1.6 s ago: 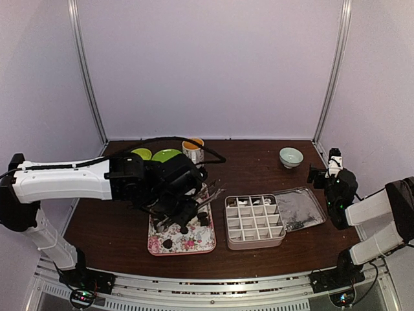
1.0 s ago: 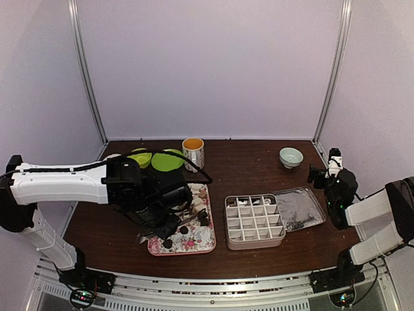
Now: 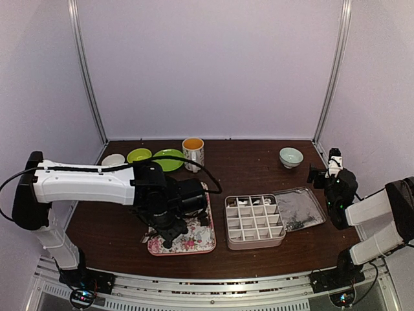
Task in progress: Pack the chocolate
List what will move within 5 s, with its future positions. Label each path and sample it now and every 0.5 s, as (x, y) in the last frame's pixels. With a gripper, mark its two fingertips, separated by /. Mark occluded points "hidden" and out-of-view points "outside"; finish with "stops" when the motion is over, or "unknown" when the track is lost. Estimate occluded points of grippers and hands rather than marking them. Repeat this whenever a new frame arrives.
metal tongs: (173, 224) (203, 214) (234, 204) (246, 203) (246, 207) (246, 211) (222, 205) (189, 205) (169, 224) (167, 233) (168, 235)
round white chocolate: hidden hidden (274, 182) (273, 186) (271, 192) (270, 198) stops
robot's left gripper: (166, 227)/(171, 232) (182, 207)/(188, 212) (238, 198)/(243, 202) (245, 204)/(250, 209) (246, 208)/(251, 212) (242, 212)/(251, 219) (227, 199)/(236, 205) (179, 206)/(189, 212) (160, 226)/(171, 233) (158, 232)/(168, 239) (156, 236)/(166, 244)

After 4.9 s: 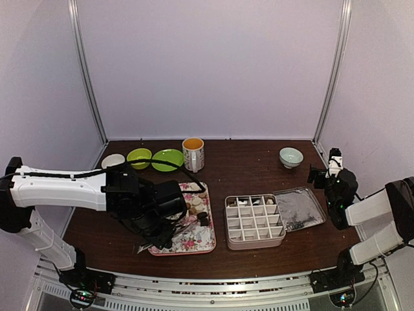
metal tongs: (168, 236) (166, 234) (165, 231) (174, 227) (200, 217) (206, 220) (207, 220) (207, 219) (198, 218) (178, 223) (169, 227)
round dark chocolate: (186, 229) (186, 224) (187, 220) (198, 213) (228, 202) (231, 205) (232, 207) (230, 216) stops
robot's left gripper: (158, 235)/(169, 242) (154, 237)/(164, 244) (158, 236)/(164, 241) (170, 225)/(176, 229) (198, 219)/(205, 223) (203, 221)/(209, 226) (202, 222)/(211, 227) (203, 219)/(212, 225) (189, 218)/(198, 224) (166, 225)/(175, 231) (161, 226)/(172, 233)

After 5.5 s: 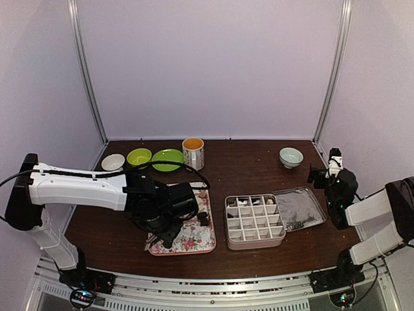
metal tongs: (171, 229) (171, 228) (169, 219) (190, 210) (210, 214) (219, 219) (221, 222) (193, 218) (168, 222) (157, 224) (157, 225)
small rectangular white chocolate: hidden hidden hidden (224, 189) (238, 196) (246, 203) (246, 209) (245, 214) stops
robot's left gripper: (162, 228)/(173, 234) (161, 227)/(169, 231) (161, 220)/(169, 224) (185, 210)/(191, 214) (214, 216)/(220, 220) (217, 221)/(225, 226) (215, 222)/(225, 228) (188, 216)/(199, 222) (157, 224)/(169, 229) (146, 224)/(159, 229) (149, 228)/(162, 233)

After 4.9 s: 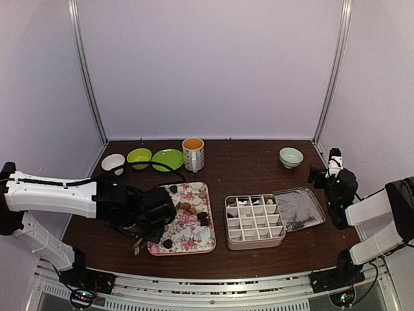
metal tongs: (157, 225) (159, 225) (161, 225) (162, 225) (162, 226) (163, 227) (175, 213) (219, 215) (233, 220) (222, 214) (198, 210)
rectangular cream chocolate: hidden hidden hidden hidden hidden hidden (203, 189) (244, 197) (259, 205) (259, 210) (258, 214)
robot's left gripper: (148, 228)/(161, 232) (150, 230)/(162, 234) (153, 228)/(165, 233) (153, 225)/(165, 231) (154, 227)/(165, 233) (156, 228)/(165, 233) (165, 214)/(174, 218) (224, 215)/(231, 218) (231, 222)/(239, 226) (224, 221)/(234, 227) (193, 207)/(204, 213)

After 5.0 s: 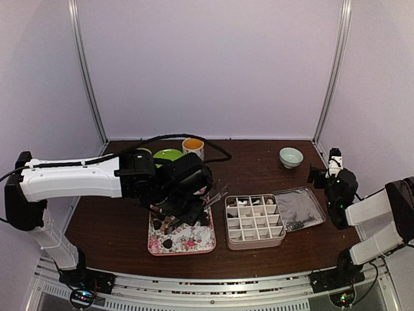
metal tongs: (195, 210) (171, 219) (156, 226) (155, 229) (158, 228) (161, 224) (163, 228) (165, 232) (165, 233) (163, 229) (170, 221)
brown milk chocolate: (168, 220) (168, 220) (169, 219) (170, 219) (175, 220) (182, 222) (182, 220) (182, 220) hidden (184, 209) (194, 204)
robot's left gripper: (190, 208)/(201, 215) (152, 221)/(164, 227) (145, 229)/(156, 235) (145, 231)/(156, 237) (146, 231)/(154, 236) (153, 226)/(162, 231) (157, 227)/(169, 234) (158, 231)/(169, 237) (160, 233)/(168, 238) (158, 229)/(165, 233) (164, 223)/(170, 227)

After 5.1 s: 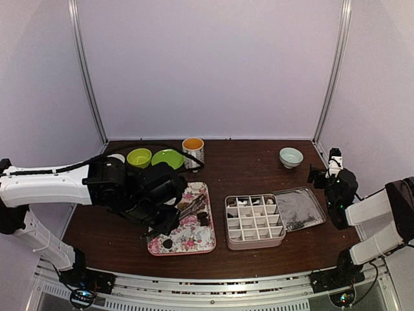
metal tongs: (175, 218) (207, 220) (236, 216) (243, 219) (245, 220) (241, 219) (202, 218) (168, 226) (154, 235) (145, 237) (143, 235)
brown milk chocolate: (200, 202) (237, 202) (264, 198) (269, 202) (272, 207) (271, 213) stops
robot's left gripper: (171, 222)/(177, 225) (206, 222)/(212, 225) (235, 218)/(240, 221) (243, 223)/(248, 227) (242, 221)/(251, 226) (238, 220)/(246, 225) (197, 217)/(206, 222) (158, 227)/(168, 232) (147, 239)/(158, 244) (135, 238)/(147, 244) (134, 236)/(143, 240)

